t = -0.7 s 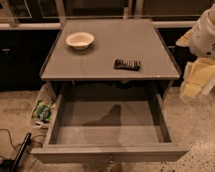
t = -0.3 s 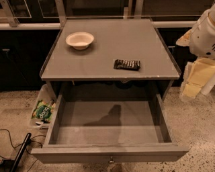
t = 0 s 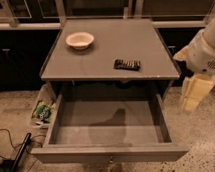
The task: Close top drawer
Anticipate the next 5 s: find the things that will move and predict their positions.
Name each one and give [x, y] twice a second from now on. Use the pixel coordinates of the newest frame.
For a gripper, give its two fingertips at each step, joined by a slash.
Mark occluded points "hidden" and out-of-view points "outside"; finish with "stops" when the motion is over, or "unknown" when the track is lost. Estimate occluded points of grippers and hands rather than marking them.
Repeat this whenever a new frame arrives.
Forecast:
gray wooden drawer: [111, 125] [111, 125] [111, 125] [111, 125] [111, 125] [111, 125] [111, 124] [111, 124] [111, 123] [111, 123] [111, 119]
robot gripper: [173, 58]/[185, 112] [173, 104]/[180, 139] [173, 138]/[177, 154] [173, 157]/[174, 162] [169, 163]/[171, 167] [161, 162]/[163, 167] [155, 160]/[157, 165] [150, 158]/[152, 162] [145, 155]/[147, 159] [145, 154]/[148, 164] [145, 144]/[155, 171]

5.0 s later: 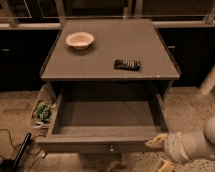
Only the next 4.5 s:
gray wooden drawer: [111, 119] [110, 113] [110, 110] [110, 107] [110, 106] [110, 106] [109, 103] [109, 100] [109, 98] [109, 97]
robot gripper: [145, 144]/[155, 171] [142, 139]/[145, 149] [140, 132]/[140, 135] [137, 124]/[138, 127] [137, 121]/[138, 124] [138, 122]/[139, 124] [137, 115]/[138, 131] [136, 107]/[136, 128] [134, 102]/[134, 120] [133, 100]/[133, 121]

